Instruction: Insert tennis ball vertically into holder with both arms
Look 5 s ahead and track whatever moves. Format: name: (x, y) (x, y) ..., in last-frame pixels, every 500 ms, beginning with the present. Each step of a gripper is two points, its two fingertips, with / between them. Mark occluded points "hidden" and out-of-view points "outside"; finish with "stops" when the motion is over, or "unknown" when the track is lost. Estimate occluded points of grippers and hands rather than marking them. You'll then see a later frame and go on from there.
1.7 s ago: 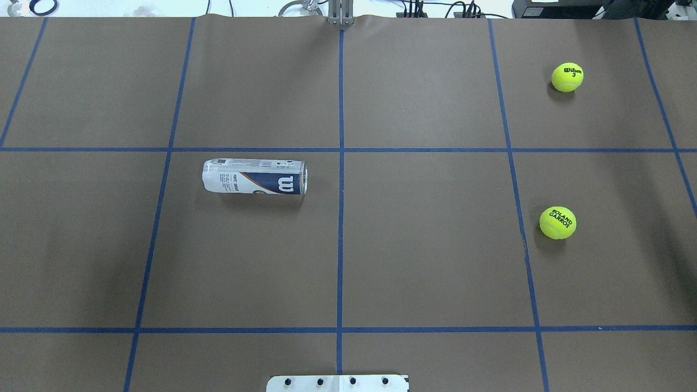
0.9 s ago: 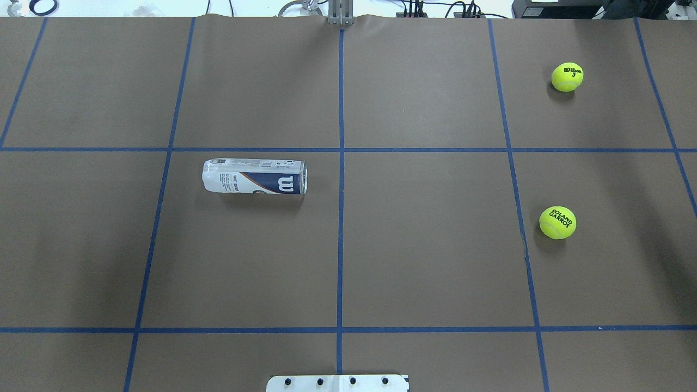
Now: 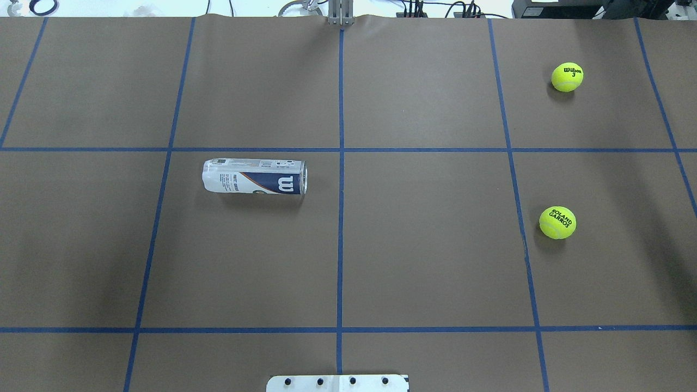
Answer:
robot's left gripper: outside outside (42, 107)/(69, 128) (166, 106)/(191, 132) (241, 132)/(259, 165) (264, 138)/(269, 178) (291, 149)/(288, 188) (298, 150)/(294, 189) (303, 156)/(299, 195) stops

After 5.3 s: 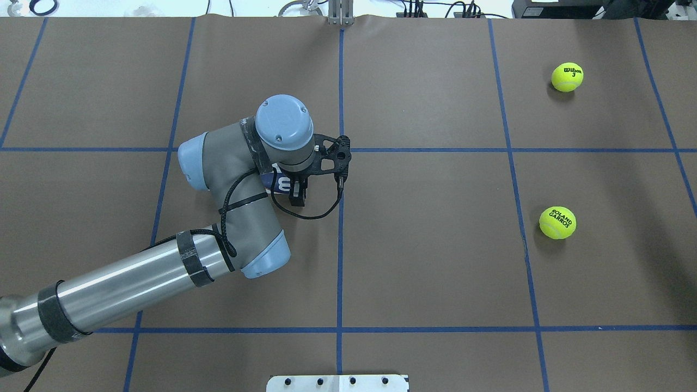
white and blue tennis ball can: (255, 176) (255, 175) (255, 174) (262, 168) (277, 156) (315, 142) (356, 124) (363, 130) (360, 140) (359, 142) (354, 146)
robot's left gripper: (305, 160)/(301, 196) (306, 160)/(304, 196) (306, 160)/(303, 196) (307, 156)/(305, 188) (320, 140)/(320, 173) (354, 104)/(366, 139) (373, 71)/(399, 100) (369, 78)/(400, 104) (357, 91)/(387, 115) (355, 94)/(385, 119) (349, 99)/(378, 124)
robot's right gripper: outside outside outside outside outside outside (656, 134)/(695, 137) (594, 153)/(635, 158) (555, 188)/(597, 189) (544, 213)/(586, 210) (541, 223)/(582, 219)

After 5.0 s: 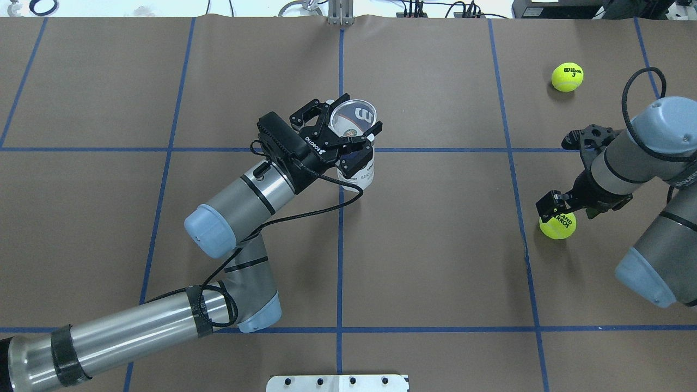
white and blue tennis ball can: (354, 146) (351, 148) (346, 152) (343, 160) (346, 168) (342, 174) stops
yellow Roland Garros tennis ball: (558, 222) (558, 222) (556, 223) (537, 213) (498, 188) (436, 148) (403, 128) (376, 113) (365, 120) (348, 131) (340, 152)
robot's left gripper: (349, 99)/(378, 124) (348, 100)/(377, 125) (340, 107)/(369, 131) (341, 114)/(369, 139) (343, 121)/(371, 146) (339, 129)/(366, 154) stops
robot's right gripper: (541, 223)/(582, 219) (536, 223)/(574, 218) (538, 223)/(570, 219) (530, 221)/(558, 218) (482, 184)/(511, 189) (419, 141)/(451, 153) (382, 117)/(416, 133) (359, 103)/(393, 121) (347, 111)/(381, 129) (326, 125)/(360, 141) (320, 124)/(363, 144)

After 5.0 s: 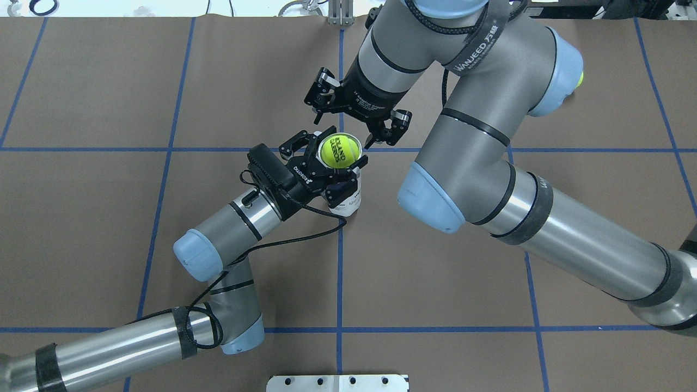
yellow Wilson tennis ball: (567, 77) hidden hidden (567, 77) (567, 77) (567, 77) (566, 76) (565, 74) (534, 66) (460, 101) (408, 121)
robot's left gripper: (337, 130)/(366, 156) (337, 129)/(366, 156) (335, 130)/(364, 156) (336, 129)/(365, 156) (335, 129)/(364, 156) (331, 129)/(360, 156) (331, 129)/(360, 156) (331, 130)/(360, 157) (329, 131)/(358, 158) (322, 132)/(351, 159) (322, 133)/(351, 160)
robot's right gripper: (320, 124)/(363, 144) (330, 114)/(377, 137) (444, 62)/(487, 80) (521, 53)/(562, 64) (552, 67)/(591, 73) (552, 73)/(590, 79) (548, 75)/(583, 83) (552, 77)/(578, 82) (515, 66)/(543, 76) (438, 102)/(466, 121) (387, 116)/(416, 138)

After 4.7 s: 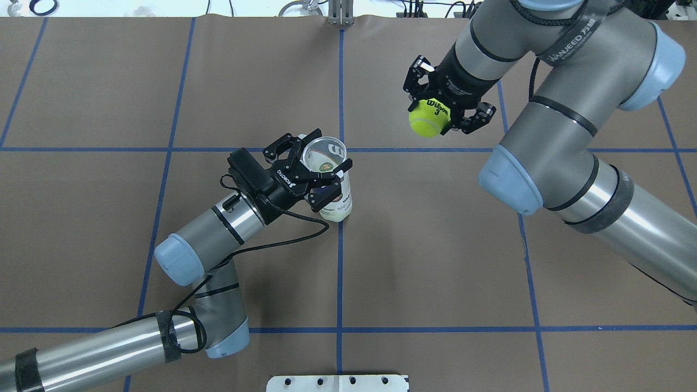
yellow Wilson tennis ball: (429, 117) (393, 123) (363, 130) (347, 135) (341, 145) (337, 155) (333, 170) (332, 186) stops
robot's left gripper: (322, 132)/(351, 160) (323, 134)/(352, 161) (325, 136)/(354, 164) (328, 141)/(357, 169) (329, 142)/(358, 170) (330, 142)/(359, 170) (329, 142)/(358, 170) (329, 140)/(359, 169) (308, 135)/(339, 168) (220, 124)/(253, 156) (148, 102)/(179, 125)
robot's right gripper: (412, 111)/(440, 131) (370, 117)/(400, 140) (339, 123)/(369, 147) (329, 129)/(359, 152) (326, 133)/(356, 157) (321, 141)/(352, 163) (314, 139)/(356, 171) (314, 139)/(357, 172) (328, 134)/(370, 166) (406, 99)/(448, 128) (513, 83)/(556, 105)

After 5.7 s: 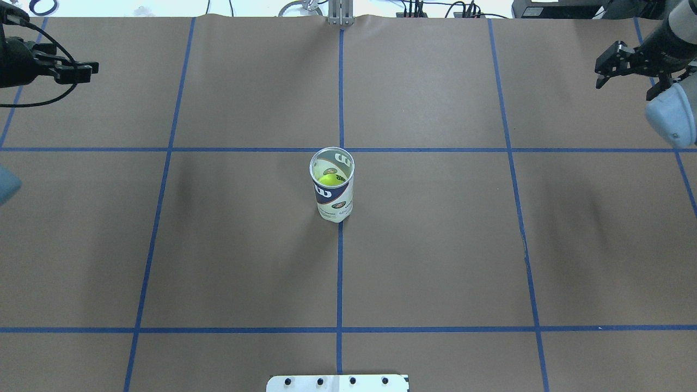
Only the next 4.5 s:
robot's left gripper: (53, 51)/(92, 68) outside/(19, 59) outside outside outside outside outside outside outside outside
robot's right gripper: (598, 87)/(644, 98) (647, 90)/(694, 97) (694, 109)/outside outside outside outside outside outside outside outside

